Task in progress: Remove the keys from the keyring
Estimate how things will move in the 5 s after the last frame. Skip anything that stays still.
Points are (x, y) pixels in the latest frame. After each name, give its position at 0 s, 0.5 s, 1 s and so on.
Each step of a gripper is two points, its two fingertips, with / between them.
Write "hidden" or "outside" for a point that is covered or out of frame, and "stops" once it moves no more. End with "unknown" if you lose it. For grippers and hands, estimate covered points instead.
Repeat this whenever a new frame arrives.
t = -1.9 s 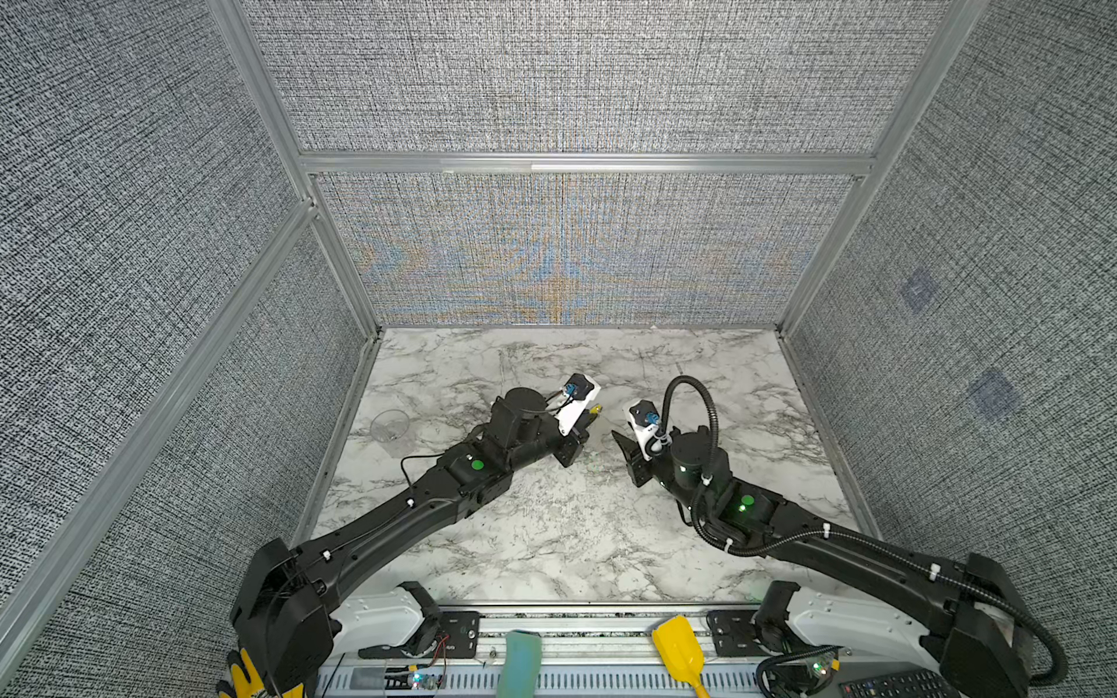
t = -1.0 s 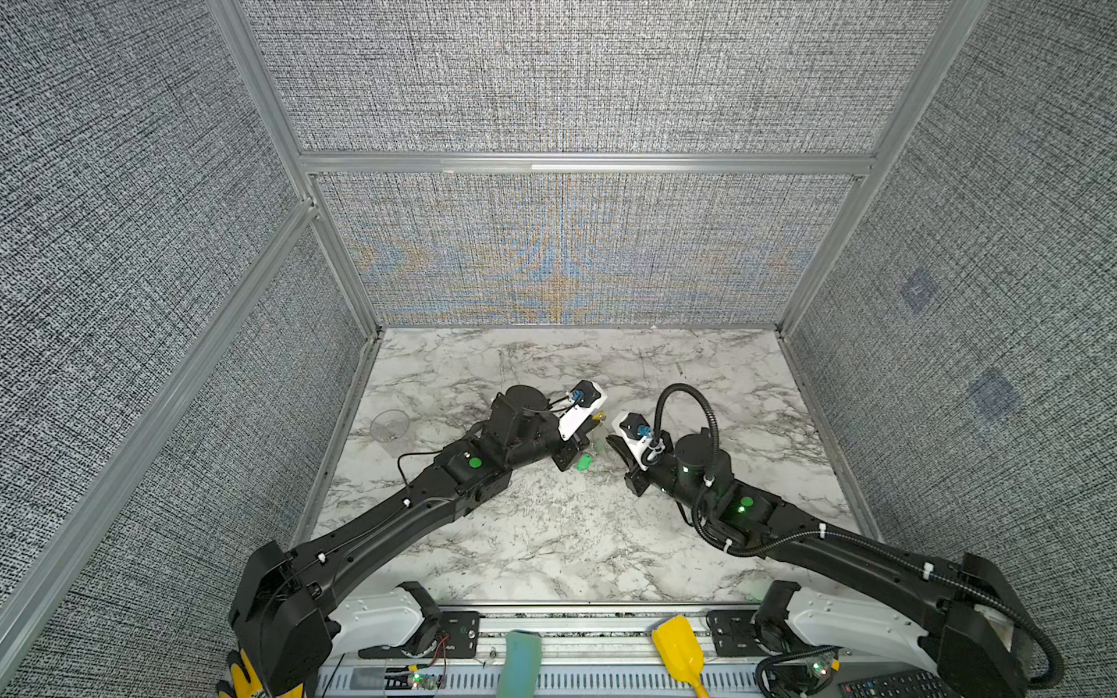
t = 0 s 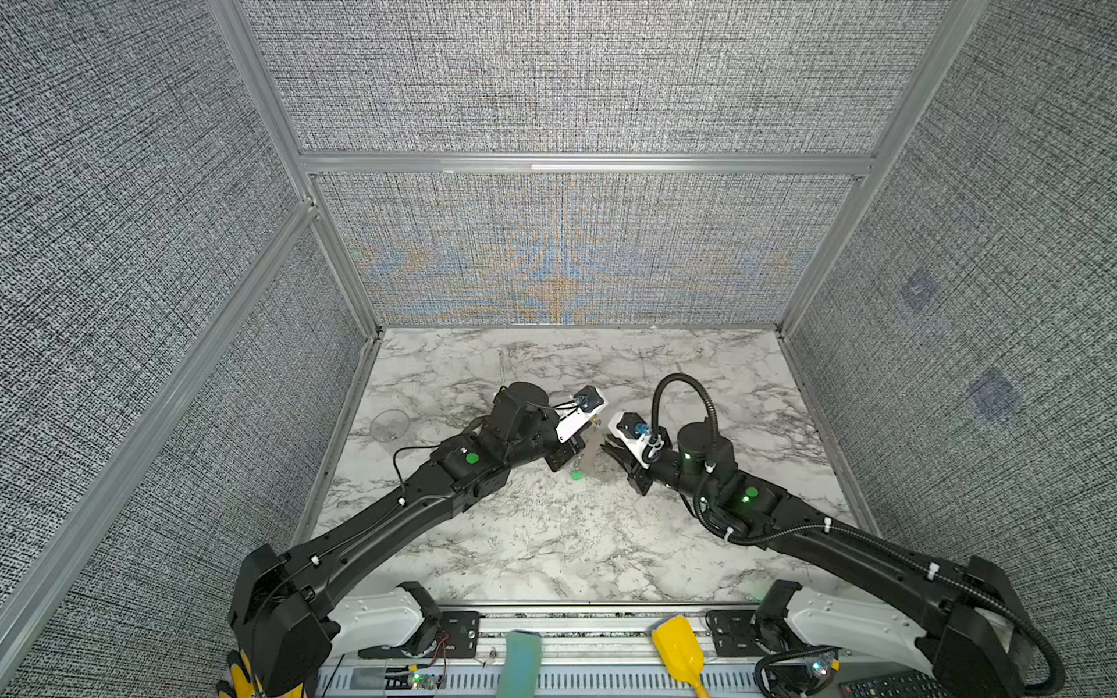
green-capped key: (576, 475) hidden hidden (578, 483) hidden hidden (578, 480) (576, 482) (572, 485) (580, 493) (583, 499)
robot's right gripper: (602, 445)/(608, 436) (597, 434)/(604, 425) (596, 425)/(602, 419) (593, 425)/(600, 418) (600, 418)/(602, 417) (602, 422)/(602, 422) stops

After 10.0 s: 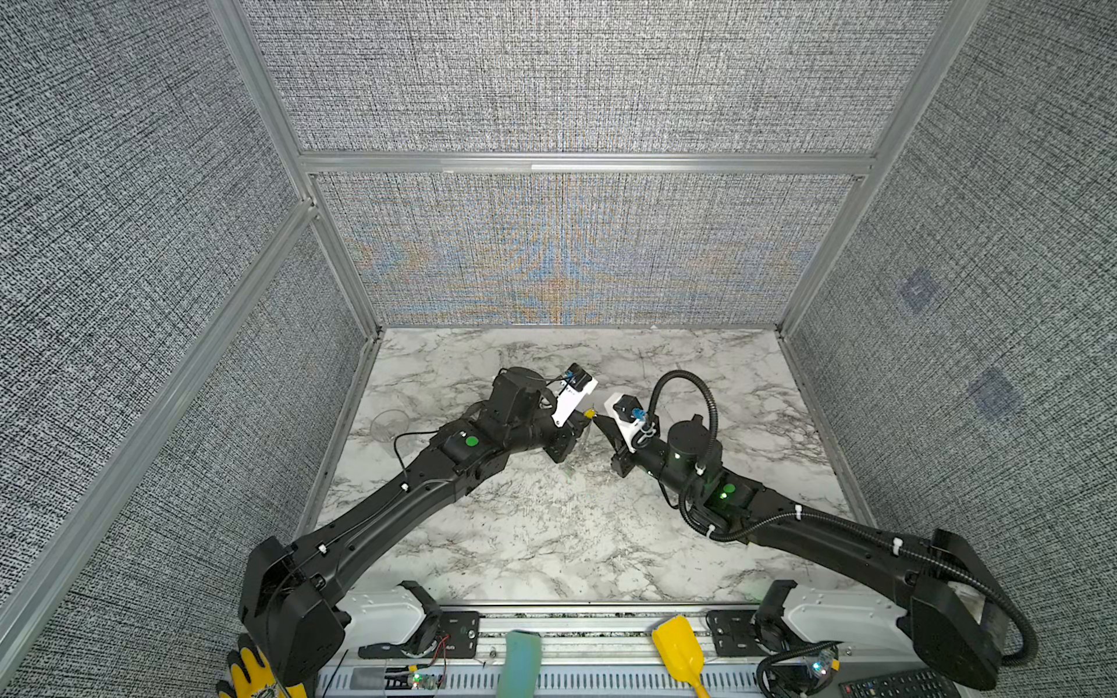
yellow-capped key: (592, 414) (584, 407) (583, 414) (574, 429) (560, 440) hidden hidden (531, 447) stops
green-capped key: hidden (595, 497) hidden hidden (632, 494) (634, 493) (635, 493) (632, 497) (625, 495) (618, 493) (614, 491)
keyring with flat metal plate: (592, 445) (593, 457) (592, 454) (595, 439) (628, 460) (637, 466) (637, 468) (620, 467) (597, 466) (588, 462) (585, 460)
robot's left gripper: (587, 419)/(588, 420) (581, 417)/(582, 418) (578, 419)/(579, 421) (569, 433)/(571, 434) (554, 447)/(556, 448) (543, 450)/(545, 451) (528, 449)/(534, 451) (507, 430)/(522, 434) (497, 435)/(513, 439) (501, 437)/(516, 442) (507, 431)/(522, 437)
robot's right gripper: (595, 418)/(595, 417) (597, 426)/(598, 425) (597, 427)/(597, 426) (607, 426)/(607, 425) (634, 434)/(634, 434) (642, 441)/(643, 440) (638, 443)/(639, 442) (609, 442)/(609, 441) (571, 439)/(571, 438) (559, 434)/(559, 434) (554, 426)/(562, 416)

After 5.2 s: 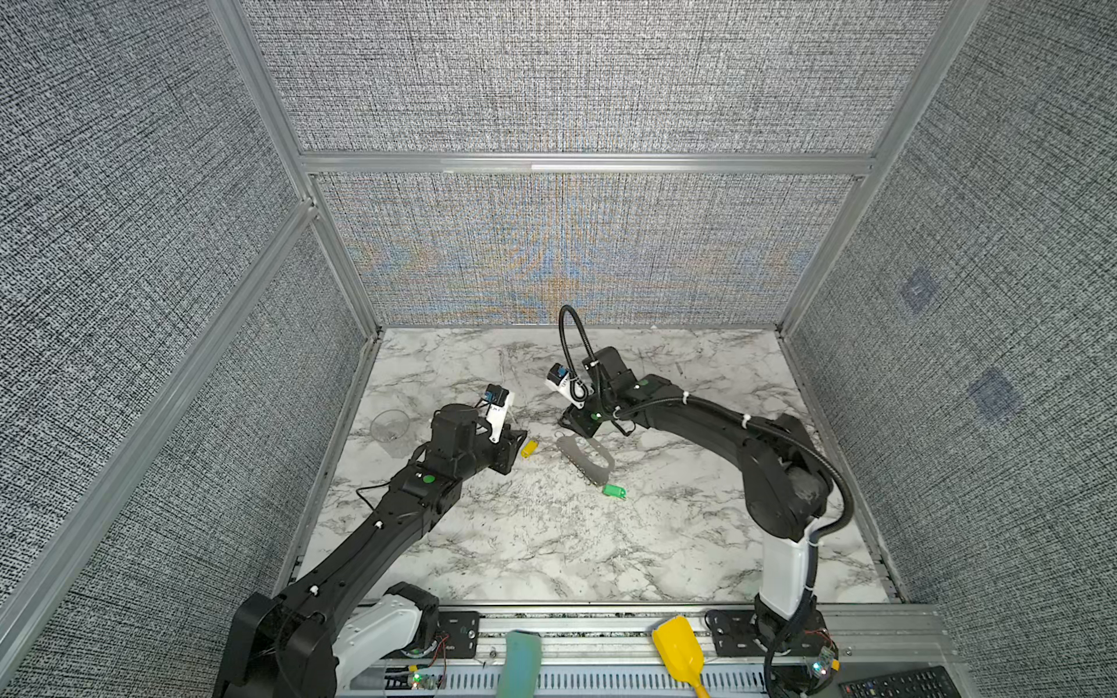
keyring with flat metal plate: (585, 459) (585, 459) (585, 459) (590, 465) (592, 468) (595, 468) (597, 472) (598, 474) stops
robot's left gripper: (511, 427)/(526, 434) (519, 427)/(533, 435) (519, 432)/(533, 439) (519, 436)/(533, 444) (547, 451)/(557, 464) (586, 471)/(585, 487) (605, 481)/(600, 491) (607, 486)/(604, 493) (608, 490)/(605, 495) (608, 492)/(608, 492) (609, 486)/(609, 487)
robot's right gripper: (561, 423)/(570, 412) (610, 486)/(618, 472) (609, 496)/(614, 485) (623, 508)/(626, 500) (634, 481)/(641, 468) (661, 447)/(681, 433) (666, 450)/(686, 439) (665, 456)/(683, 444) (665, 458)/(679, 448) (663, 460)/(676, 451) (661, 465)/(673, 456)

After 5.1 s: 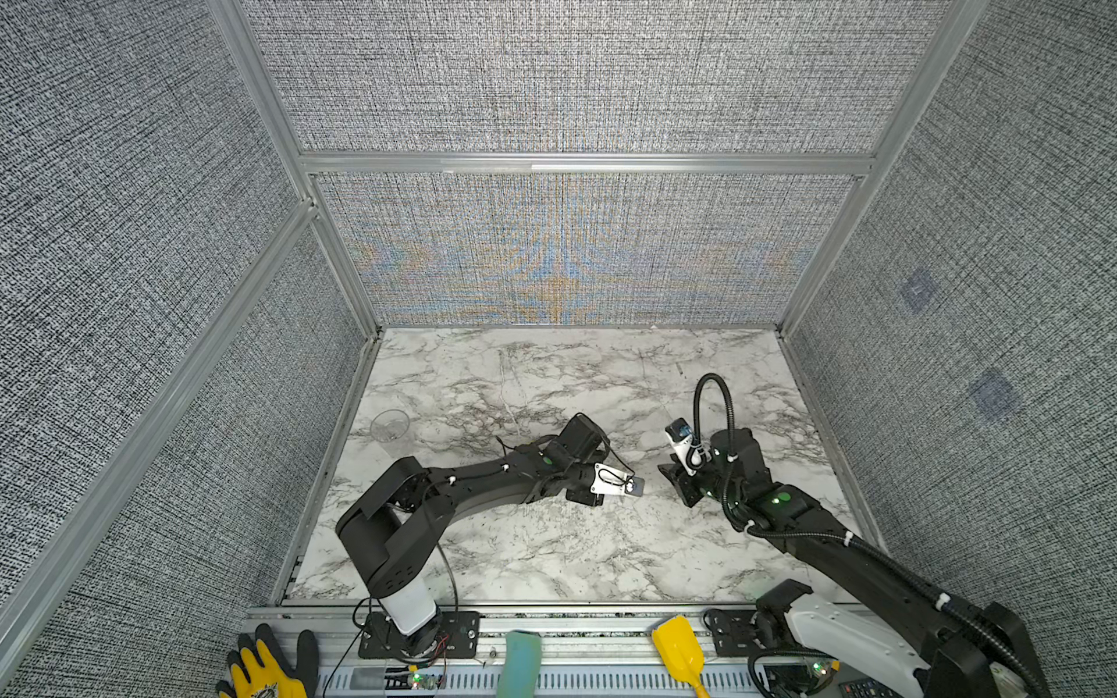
robot's left gripper: (611, 480)/(611, 481) (611, 457)/(611, 457) (613, 451)/(613, 452) (617, 457)/(617, 458) (619, 462)/(619, 463) (620, 463)/(620, 464) (621, 465)/(621, 466) (621, 461)/(622, 467) (608, 450)/(609, 464) (617, 456)/(618, 469) (621, 463)/(621, 472)
robot's right gripper: (659, 467)/(671, 457) (650, 462)/(659, 451) (636, 463)/(642, 451) (630, 466)/(632, 458) (628, 463)/(630, 457) (625, 468)/(627, 461) (624, 468)/(626, 462) (624, 467)/(624, 466) stops

